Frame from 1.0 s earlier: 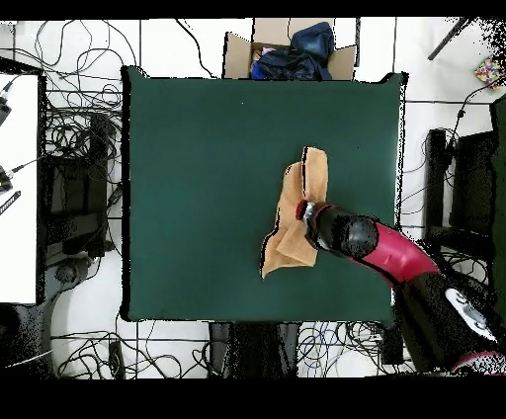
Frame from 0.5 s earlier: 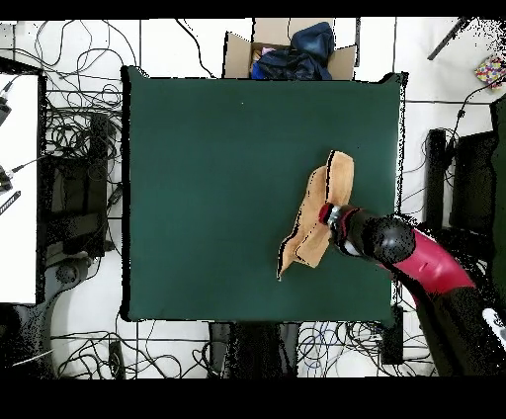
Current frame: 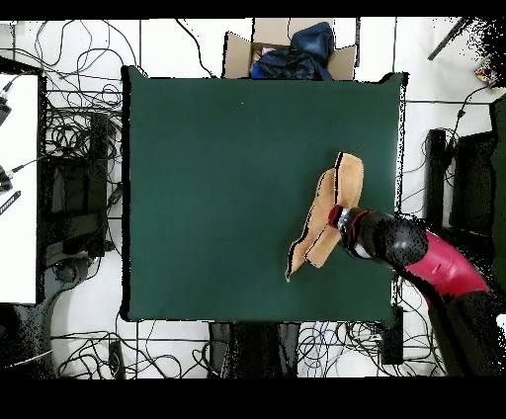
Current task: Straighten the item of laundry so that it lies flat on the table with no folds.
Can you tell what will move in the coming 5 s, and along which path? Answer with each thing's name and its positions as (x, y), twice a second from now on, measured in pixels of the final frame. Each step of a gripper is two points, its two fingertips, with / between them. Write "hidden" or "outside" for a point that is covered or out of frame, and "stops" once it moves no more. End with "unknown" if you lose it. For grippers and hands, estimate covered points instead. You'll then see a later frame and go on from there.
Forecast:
tan towel: (330, 216) (348, 218) (345, 220) (332, 213) (286, 212) (262, 209) (251, 207) stops
gripper: (338, 215)/(338, 215) (361, 219)/(361, 219) (371, 208)/(371, 208) (330, 204)/(330, 204) (278, 209)/(278, 209) (230, 196)/(230, 196) (211, 206)/(220, 210) (211, 202)/(223, 209) (218, 197)/(230, 205) (232, 207)/(244, 214) (248, 216)/(260, 222)

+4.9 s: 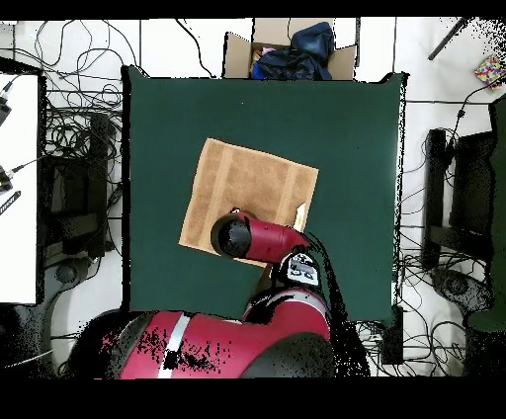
tan towel: (249, 206) (258, 204) (285, 195) (307, 193) (307, 193) (307, 193) (307, 193) (307, 194) (307, 196) (307, 201) (306, 218)
gripper: (247, 216)/(259, 222) (256, 214)/(268, 219) (289, 205)/(301, 210) (307, 204)/(319, 210) (307, 204)/(319, 210) (307, 205)/(319, 210) (307, 205)/(319, 211) (307, 206)/(318, 212) (306, 208)/(318, 214) (305, 213)/(317, 219) (303, 233)/(315, 239)

